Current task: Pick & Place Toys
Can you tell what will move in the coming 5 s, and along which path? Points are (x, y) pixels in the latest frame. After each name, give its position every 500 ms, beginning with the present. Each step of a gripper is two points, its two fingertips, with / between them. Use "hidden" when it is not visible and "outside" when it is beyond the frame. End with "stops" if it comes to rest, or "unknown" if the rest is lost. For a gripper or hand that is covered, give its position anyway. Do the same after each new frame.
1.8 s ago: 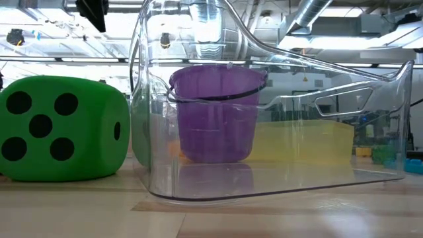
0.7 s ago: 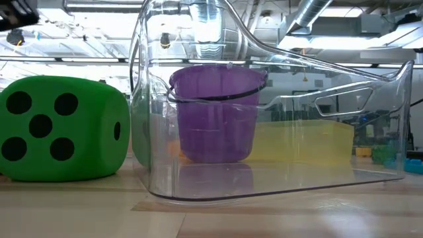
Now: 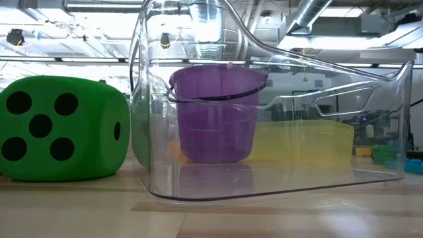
robot's left gripper: outside outside outside outside outside outside outside outside outside outside (162, 1)/outside

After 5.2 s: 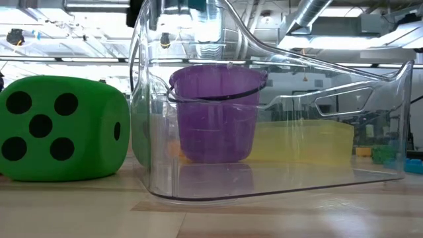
tall blue toy brick: (197, 3) (206, 8) hidden hidden hidden hidden hidden hidden (278, 38) (280, 85) (281, 112)
robot's left gripper: outside (196, 1)/outside outside outside outside outside (189, 10)/outside outside outside outside outside
robot's right gripper: outside outside outside outside outside outside outside outside (275, 52)/(279, 58) (279, 100)/(284, 103) (280, 116)/(285, 119)

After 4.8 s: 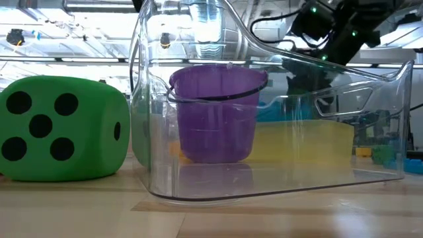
robot's right gripper: (280, 113)/(285, 116) (275, 133)/(281, 134) (272, 138)/(277, 138) (268, 142)/(276, 142) (263, 133)/(274, 134) (261, 119)/(271, 121) (260, 134)/(261, 134) (262, 147)/(262, 147) (263, 144)/(263, 144) (263, 142)/(263, 142) (259, 137)/(259, 137)

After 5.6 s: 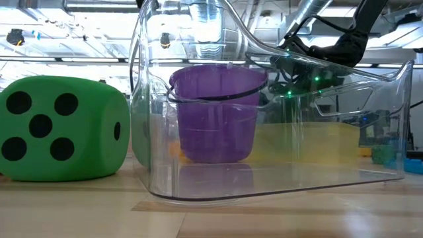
robot's right gripper: (259, 135)/(259, 135) (259, 135)/(259, 135) (258, 137)/(258, 137) (255, 138)/(255, 138) (262, 140)/(262, 140) (266, 138)/(266, 138) (255, 130)/(255, 130) (251, 126)/(251, 126) (251, 128)/(251, 128) (252, 130)/(252, 130) (238, 136)/(238, 136)

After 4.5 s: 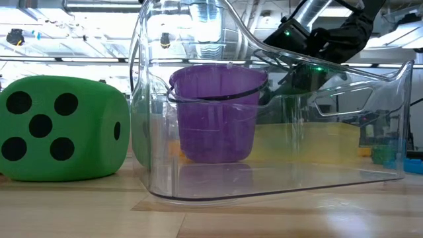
robot's right gripper: (252, 130)/(252, 130) (238, 136)/(238, 136) (239, 117)/(239, 117) (249, 67)/(249, 67) (277, 23)/(277, 23) (299, 12)/(299, 12) (352, 55)/(352, 55) outside (405, 106)/outside (417, 142)/outside (417, 151)/outside

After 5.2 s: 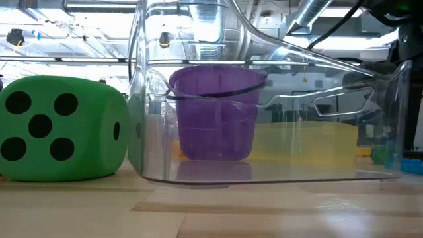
flat blue toy brick: (408, 165) (408, 165) (408, 165) (408, 165) (417, 166) (416, 154) (409, 110) (369, 90) (334, 91) (325, 108) hidden
clear plastic bin: (254, 102) (251, 110) stops
robot's right gripper: (419, 151)/outside (411, 137)/outside (407, 155)/outside (416, 165)/outside outside outside (411, 104)/outside (358, 84)/(368, 88) (321, 87)/(326, 91) (315, 105)/(317, 108) (318, 121)/(321, 123)

